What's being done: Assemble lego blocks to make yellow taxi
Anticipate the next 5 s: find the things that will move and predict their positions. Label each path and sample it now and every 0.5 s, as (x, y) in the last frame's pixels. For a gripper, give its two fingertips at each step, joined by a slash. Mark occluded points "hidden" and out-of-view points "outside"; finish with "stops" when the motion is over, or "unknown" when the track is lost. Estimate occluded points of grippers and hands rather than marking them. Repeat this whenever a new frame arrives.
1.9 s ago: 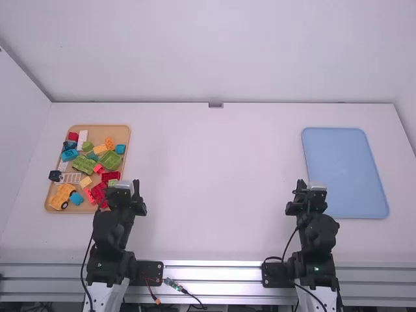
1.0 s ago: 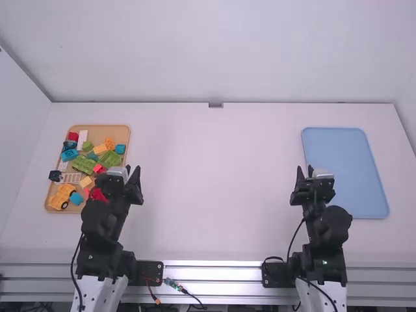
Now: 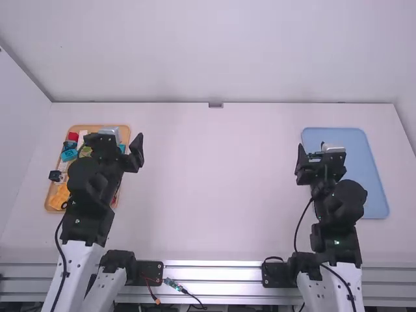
robot's left gripper: (117, 133)/(140, 135) (120, 137)/(147, 135) (118, 145)/(145, 139) (109, 155)/(134, 143) (95, 161)/(122, 148) (52, 163)/(82, 153) (40, 165)/(70, 169) (43, 172)/(68, 180) (49, 179)/(70, 188) (53, 185)/(70, 192) (54, 183)/(71, 190)
robot's right gripper: (301, 145)/(321, 143) (295, 135)/(323, 133) (288, 128)/(321, 124) (280, 131)/(310, 128) (269, 135)/(297, 131) stops

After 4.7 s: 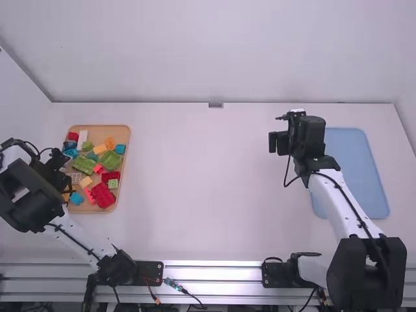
yellow lego car base with wheels: (62, 196) (62, 196) (63, 196) (63, 196) (63, 196) (69, 184) (79, 165) (90, 146) (147, 145) (197, 170) (208, 187)
robot's left gripper: (54, 184)/(70, 191) (54, 183)/(72, 190) (59, 184)/(76, 191) (61, 186)/(77, 193) (61, 187)/(76, 193) (60, 189)/(72, 194) (58, 184)/(70, 188) (73, 149)/(86, 154) (154, 122)/(163, 132) (208, 167)/(208, 180) (216, 183)/(215, 196)
robot's right gripper: (270, 134)/(299, 130) (271, 134)/(299, 130) (270, 134)/(299, 130) (271, 135)/(299, 131) (271, 135)/(299, 131) (271, 135)/(299, 131) (271, 135)/(299, 131) (271, 135)/(299, 131) (271, 133)/(299, 129) (279, 133)/(307, 132) (277, 133)/(306, 132)

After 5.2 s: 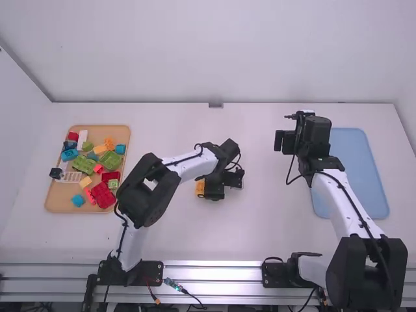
robot's left gripper: (216, 181)/(216, 199) (211, 166)/(210, 190) (170, 109)/(179, 134) (78, 113)/(106, 119) (63, 160)/(88, 165) (76, 173)/(90, 187) (82, 173)/(92, 184) (86, 177)/(95, 189) (82, 176)/(91, 187) (85, 177)/(93, 187) (87, 179)/(92, 185)

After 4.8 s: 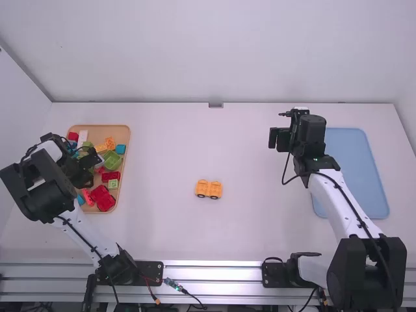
robot's left gripper: (86, 179)/(92, 186) (86, 179)/(91, 183) (90, 158)/(93, 161) (99, 139)/(109, 147) (73, 161)/(90, 173) (84, 172)/(90, 183) (91, 167)/(95, 184) (96, 171)/(98, 186) (97, 177)/(98, 185) (93, 170)/(98, 185) (87, 170)/(97, 184)

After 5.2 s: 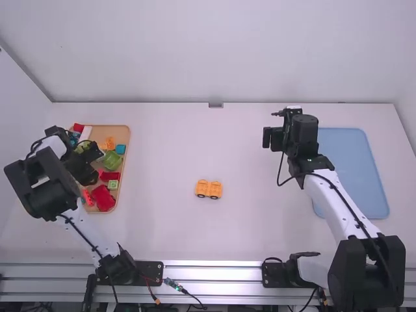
small yellow lego block: (90, 180) (90, 180) (88, 181) (103, 167) (117, 152) (135, 144) (165, 162) (172, 183) (172, 185) (172, 187) hidden
robot's left gripper: (83, 170)/(95, 182) (85, 176)/(95, 186) (87, 179)/(92, 184) (87, 175)/(92, 180) (100, 148)/(105, 152) (142, 136)/(145, 141) (168, 156)/(171, 162) (177, 177)/(178, 183) (176, 184)/(175, 190) (177, 182)/(175, 196) (177, 174)/(174, 196)
robot's right gripper: (265, 128)/(294, 126) (265, 127)/(294, 124) (265, 127)/(294, 124) (265, 127)/(294, 124) (265, 127)/(294, 124) (266, 127)/(294, 124) (272, 129)/(300, 126) (272, 129)/(301, 127) (272, 130)/(300, 127) (272, 130)/(300, 128) (262, 138)/(289, 130)

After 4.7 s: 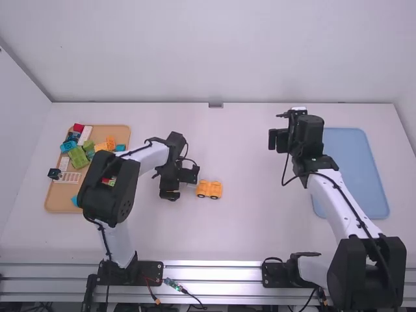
robot's left gripper: (176, 178)/(174, 200) (177, 164)/(175, 187) (186, 166)/(180, 192) (181, 171)/(180, 198) (180, 170)/(179, 197) (170, 169)/(172, 194) (174, 169)/(175, 194) (175, 173)/(175, 197) (177, 176)/(176, 199) (181, 175)/(179, 194) (180, 181)/(178, 194)
robot's right gripper: (271, 130)/(300, 128) (249, 142)/(272, 128) (231, 178)/(242, 154) (228, 196)/(235, 168) (220, 202)/(223, 176) (214, 198)/(218, 172) (210, 203)/(214, 178) (207, 200)/(212, 176) (208, 202)/(213, 177) stops

